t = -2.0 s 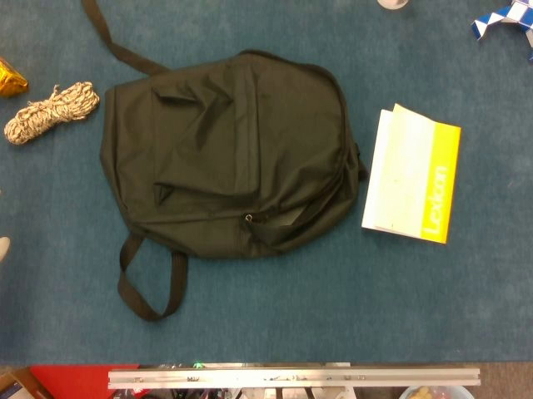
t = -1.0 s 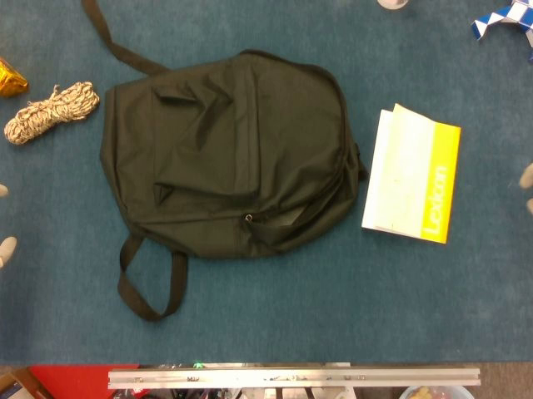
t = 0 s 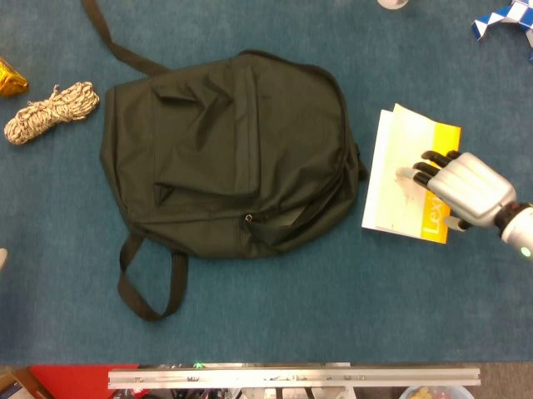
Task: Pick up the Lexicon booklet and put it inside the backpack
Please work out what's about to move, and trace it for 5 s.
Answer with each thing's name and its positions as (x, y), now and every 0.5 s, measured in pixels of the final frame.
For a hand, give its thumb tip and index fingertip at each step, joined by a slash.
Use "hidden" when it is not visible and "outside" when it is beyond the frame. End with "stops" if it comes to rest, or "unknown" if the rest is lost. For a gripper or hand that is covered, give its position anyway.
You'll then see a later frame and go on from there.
white and yellow Lexicon booklet: (412, 175) (412, 175) (412, 175) (412, 175) (423, 178) (450, 188) stops
right robot hand: (446, 219)/(398, 172) (452, 210)/(404, 159) (436, 189)/(388, 132) (398, 170)/(342, 108) (437, 174)/(384, 112) (492, 185)/(450, 114) (481, 218)/(435, 154) (485, 228)/(435, 168) (488, 221)/(437, 164) (485, 216)/(433, 161) (484, 216)/(432, 162)

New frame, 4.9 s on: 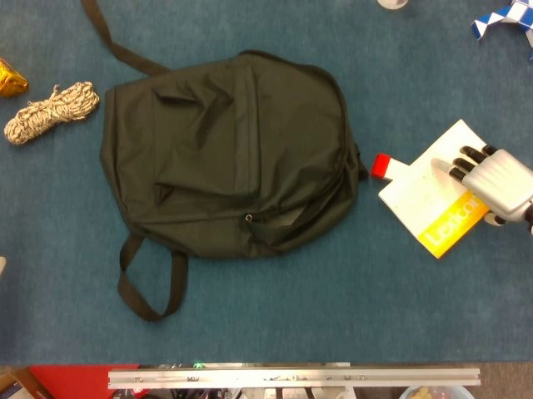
white and yellow Lexicon booklet: (449, 188) (449, 188) (438, 175) (427, 159) (417, 149) (410, 144) (414, 140) (438, 124) (475, 94) (504, 78) (512, 74)
left robot hand: (3, 259)/(0, 210) (2, 259)/(0, 211) (2, 260)/(0, 212) (4, 261)/(0, 212) (5, 261)/(0, 212) (6, 262)/(0, 212) (6, 259)/(0, 210) (22, 249)/(21, 200) (93, 229)/(110, 185) (176, 225)/(207, 183) (235, 227)/(274, 182)
right robot hand: (485, 216)/(432, 161) (482, 217)/(431, 164) (469, 207)/(425, 163) (454, 191)/(417, 152) (440, 177)/(418, 153) (432, 169)/(426, 159) (438, 164)/(434, 155) (465, 150)/(463, 139) (509, 125)/(509, 113) (530, 109)/(530, 97) (531, 105)/(531, 93)

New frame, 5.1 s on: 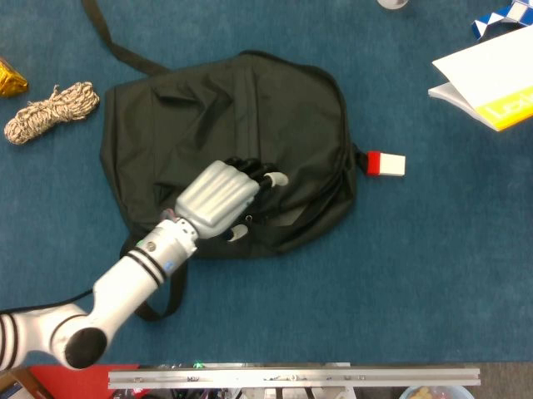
white and yellow Lexicon booklet: (513, 73) (509, 72) (513, 71) (517, 70) (518, 68) (515, 69) (496, 75) (461, 82) (408, 85) (347, 89) (305, 109)
black backpack: (231, 157) (231, 157) (231, 157) (231, 157) (231, 156) (230, 152) (227, 146) (224, 140) (221, 139) (218, 142) (217, 145)
left robot hand: (246, 228)/(286, 181) (272, 224)/(317, 163) (288, 220)/(331, 158) (289, 211)/(325, 146) (284, 194)/(309, 145) (278, 168)/(286, 145) (266, 151)/(264, 128) (253, 138)/(248, 112) (244, 136)/(237, 109) (239, 142)/(233, 115) (242, 148)/(234, 122)
right robot hand: (531, 105)/(531, 92) (531, 104)/(531, 91) outside outside outside outside (522, 108)/(522, 95) (493, 114)/(495, 100) (441, 115)/(441, 101) (376, 115)/(373, 103) (328, 133)/(322, 121)

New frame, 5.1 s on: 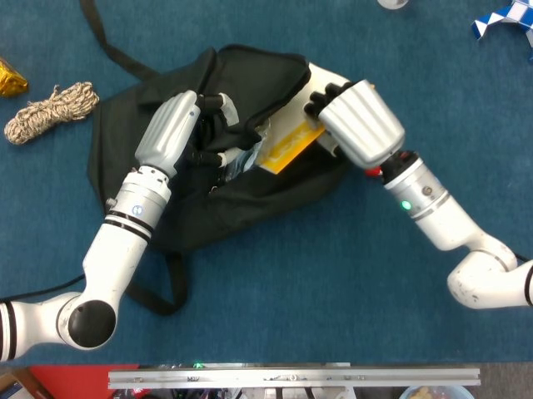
white and yellow Lexicon booklet: (298, 113) (288, 122) (278, 126) (259, 135) (253, 141) (256, 141) (253, 139) (249, 137) (248, 140) (252, 153) (259, 171)
black backpack: (217, 145) (216, 146) (215, 147) (214, 149) (213, 151) (213, 151) (213, 151) (213, 151) (214, 151) (218, 157) (223, 167)
left robot hand: (242, 150)/(234, 124) (239, 153)/(232, 126) (238, 154)/(230, 128) (236, 155)/(230, 129) (235, 155)/(228, 128) (235, 155)/(229, 128) (235, 155)/(229, 128) (234, 155)/(228, 128) (234, 155)/(227, 127) (237, 174)/(241, 129) (243, 206)/(266, 132)
right robot hand: (319, 137)/(313, 126) (309, 145)/(303, 136) (299, 149)/(294, 141) (278, 157)/(274, 150) (273, 165)/(268, 157) (275, 166)/(272, 158) (274, 165)/(271, 157) (276, 160)/(270, 152) (286, 151)/(269, 126) (342, 135)/(321, 90) (428, 115)/(409, 54)

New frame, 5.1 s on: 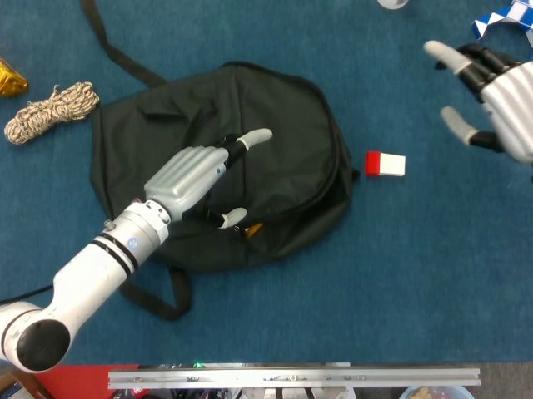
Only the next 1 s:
left robot hand: (244, 212)/(271, 133) (195, 187)/(216, 126) (99, 189)/(109, 140)

